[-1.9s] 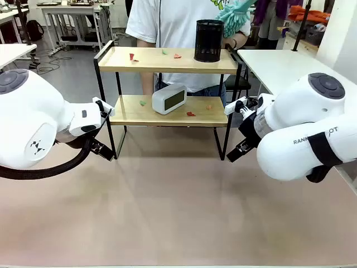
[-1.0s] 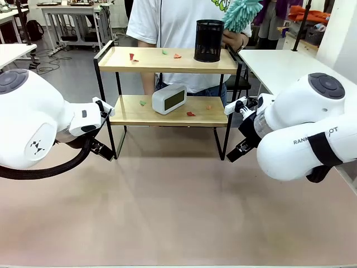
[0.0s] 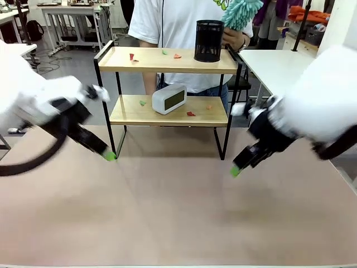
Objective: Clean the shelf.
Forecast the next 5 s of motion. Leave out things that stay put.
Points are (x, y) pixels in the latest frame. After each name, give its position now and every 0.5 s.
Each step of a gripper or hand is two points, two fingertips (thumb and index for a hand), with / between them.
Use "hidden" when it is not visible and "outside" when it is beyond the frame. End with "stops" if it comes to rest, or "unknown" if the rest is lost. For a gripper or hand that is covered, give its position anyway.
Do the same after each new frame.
turquoise microfiber duster: (245, 8) (249, 7) (255, 17) (279, 60) (291, 76) (288, 77) (286, 76) (285, 77) (283, 78) stops
hand on the right: (231, 24)/(224, 30) (233, 24)/(225, 29) (237, 29)/(227, 34) (254, 53)/(241, 63) (269, 61)/(247, 71) (270, 61)/(247, 70) (267, 60)/(246, 69) (266, 60)/(245, 70) (265, 61)/(245, 71) stops
robot's left gripper: (112, 158)/(98, 150) outside outside outside outside stops
robot's right gripper: (253, 165)/(234, 170) outside outside outside outside outside outside outside (347, 105)/(343, 78) (314, 100)/(316, 69) (300, 99)/(298, 68)

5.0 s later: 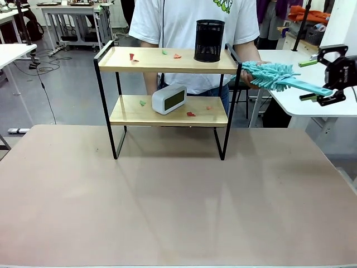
turquoise microfiber duster: (282, 80) (281, 80) (281, 79) (282, 78) (290, 82) (309, 92) (329, 103) (340, 110) (340, 114) (340, 118) (340, 120)
hand on the right: (264, 63)/(244, 71) (263, 62)/(244, 71) (263, 62)/(244, 71) (264, 62)/(244, 71) (258, 67)/(241, 76) (241, 79)/(232, 89) (225, 91)/(223, 101) (211, 96)/(213, 104) (201, 88)/(201, 93) (191, 81)/(188, 82) (191, 69)/(186, 70)
robot's right gripper: (300, 99)/(298, 68) (297, 98)/(295, 68) (292, 92)/(291, 77) (291, 88)/(290, 81) (290, 87)/(290, 83) (294, 91)/(293, 87) outside outside stops

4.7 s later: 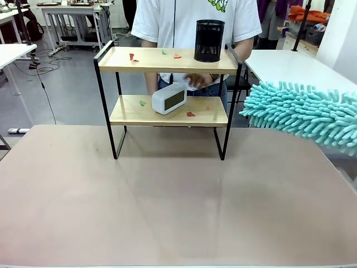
turquoise microfiber duster: (340, 120) (340, 120) (340, 120) (327, 126) (298, 132) (268, 126) (266, 120) (245, 110) (237, 112) (231, 116) (223, 115)
white digital clock: (170, 99) hidden hidden (177, 11) (166, 8) (163, 8) (168, 8) (180, 9) (180, 9) (182, 7) (184, 6)
hand on the right: (187, 78)/(184, 77) (193, 63)/(187, 65) (197, 39)/(189, 43) (185, 2)/(179, 3) (174, 1)/(168, 0) (171, 1)/(165, 0) (177, 1)/(170, 0) (187, 1)/(180, 0) (188, 1)/(181, 0) (190, 1)/(184, 0) (191, 1)/(184, 0)
robot's right gripper: outside outside outside outside (326, 154)/(323, 154) (287, 145)/(284, 145) (284, 138)/(280, 138) (261, 131)/(258, 130) (248, 134)/(245, 133) (245, 138)/(241, 137) (237, 135)/(234, 135)

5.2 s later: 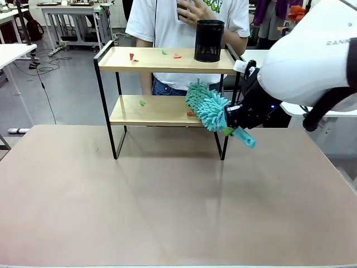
turquoise microfiber duster: (218, 113) (191, 113) (182, 123) (173, 133) (165, 143) (174, 144) (215, 138) (277, 126) (339, 114) (352, 111) (353, 109)
white digital clock: (184, 6) (183, 6) (184, 6) (186, 6) (187, 6) (188, 7) (188, 21) (188, 44) (188, 67) (192, 83) (197, 98)
green paper scrap: (143, 103) (143, 103) (128, 124) (113, 145) (98, 166) stops
red paper scrap: (191, 114) (168, 111) (159, 133) (149, 156) (139, 178) stops
hand on the right: (191, 1)/(184, 0) (191, 1)/(184, 0) (192, 1)/(185, 0) (194, 1)/(187, 0) (195, 1)/(188, 0) (195, 1)/(189, 0) (195, 15)/(189, 17) (194, 38)/(188, 45) (193, 61)/(187, 73) (191, 52)/(194, 54) (189, 34)/(204, 25)
robot's right gripper: (230, 135)/(226, 134) (203, 135)/(200, 135) (180, 139)/(176, 139) (172, 153)/(169, 154) (194, 160)/(192, 160) (196, 158)/(194, 159) (276, 155)/(275, 154) outside outside outside outside

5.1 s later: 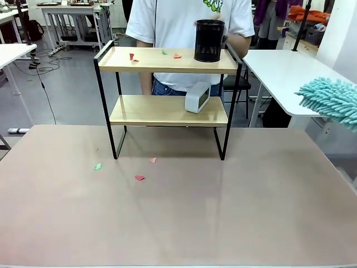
turquoise microfiber duster: (353, 109) (353, 109) (353, 109) (345, 58) (278, 42) (261, 41) (243, 37) (210, 49) (194, 54) (179, 61) (176, 71)
black mesh pen holder: (209, 41) (209, 24) (188, 2) (183, 2) (182, 1) (191, 1) (197, 1) stops
green paper scrap: (164, 52) (164, 52) (164, 52) (164, 52) (164, 52) (164, 52) (164, 52) (164, 52) (164, 52) (141, 58) (137, 128)
orange paper scrap: (177, 56) (177, 56) (177, 56) (177, 56) (177, 56) (177, 56) (177, 56) (177, 56) (171, 57) (151, 65) (126, 154)
hand on the right: (195, 23)/(215, 16) (195, 20)/(224, 11) (178, 1)/(190, 0) (173, 1)/(183, 0) (173, 0)/(183, 0) (182, 0)/(192, 0) (187, 0)/(198, 0) stops
robot's right gripper: outside outside outside outside (281, 63)/(279, 59) (267, 64)/(265, 60) (246, 62)/(243, 58) (216, 70)/(213, 67) (202, 76)/(199, 73) (196, 82)/(193, 80) (203, 91)/(201, 89)

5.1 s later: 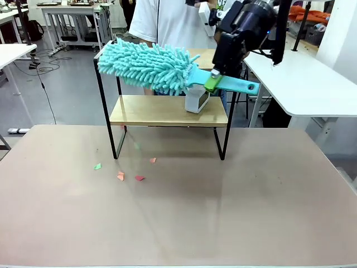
turquoise microfiber duster: (176, 74) (185, 76) (218, 50) (305, 40) (336, 95) (331, 121) (330, 123) (330, 123) (330, 123) (325, 132) (303, 165)
black mesh pen holder: (196, 1) (196, 1) hidden (197, 1) (199, 1) (204, 20) (204, 38) (204, 41) stops
green paper scrap: (137, 146) (135, 176) (134, 183) stops
hand on the right: (187, 0)/(198, 0) (187, 0)/(198, 0) outside (187, 0)/(199, 0) (188, 0)/(201, 0) (190, 15)/(216, 9) (190, 31)/(221, 23) (200, 34)/(220, 27) (220, 99)/(221, 108) (212, 100)/(214, 109) (213, 100)/(215, 109)
robot's right gripper: (209, 92)/(207, 90) (223, 94)/(222, 91) (240, 77)/(240, 73) outside outside outside outside outside outside outside outside

